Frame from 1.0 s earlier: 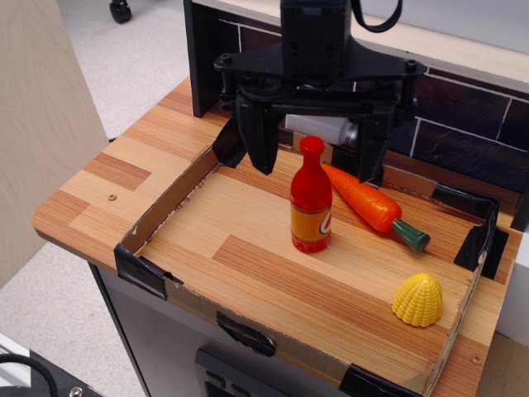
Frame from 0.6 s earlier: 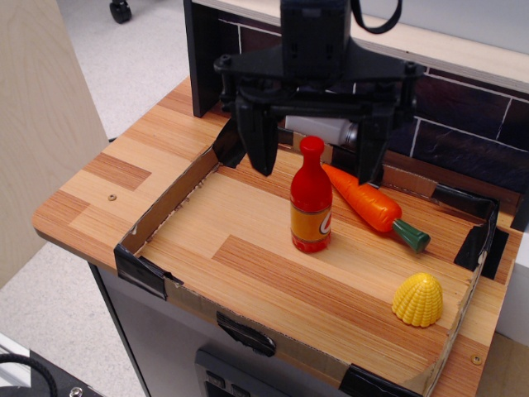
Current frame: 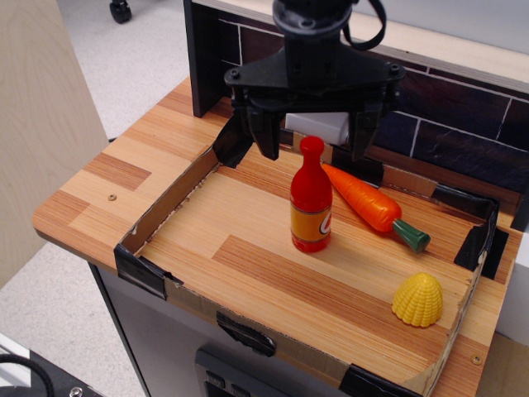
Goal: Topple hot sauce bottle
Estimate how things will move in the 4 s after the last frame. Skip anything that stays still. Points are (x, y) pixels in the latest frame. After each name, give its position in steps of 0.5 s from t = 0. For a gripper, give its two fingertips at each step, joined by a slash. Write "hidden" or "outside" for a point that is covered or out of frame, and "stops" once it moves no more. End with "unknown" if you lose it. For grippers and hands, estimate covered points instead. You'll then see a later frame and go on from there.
red hot sauce bottle: (311, 203) (311, 203) (311, 203) (291, 205) (259, 219) (227, 247) (251, 257) (255, 249) (255, 247)
black robot gripper: (272, 159)/(356, 160) (271, 156)/(348, 155) (286, 156)/(329, 156) (261, 145)/(298, 143) (230, 152)/(263, 150) (203, 183)/(234, 182) (215, 198)/(251, 194) (214, 200)/(265, 192) (196, 185)/(261, 169)

